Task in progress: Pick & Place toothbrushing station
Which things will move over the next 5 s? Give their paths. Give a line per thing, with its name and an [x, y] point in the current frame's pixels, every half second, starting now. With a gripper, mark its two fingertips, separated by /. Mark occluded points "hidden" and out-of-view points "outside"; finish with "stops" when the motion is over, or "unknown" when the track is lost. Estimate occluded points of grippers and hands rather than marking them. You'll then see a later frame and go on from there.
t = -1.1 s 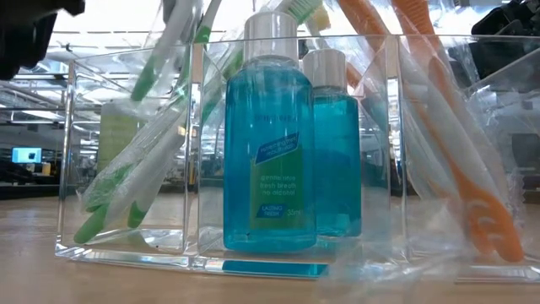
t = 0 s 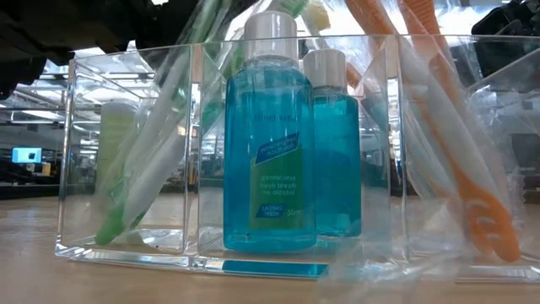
green and white wrapped toothbrush: [165, 95] [161, 95] [156, 96] [151, 97] stops
robot's left gripper: outside outside [251, 2]/outside outside outside outside [130, 58]/[104, 39] [139, 80]/[120, 66] [144, 93]/[132, 81] stops

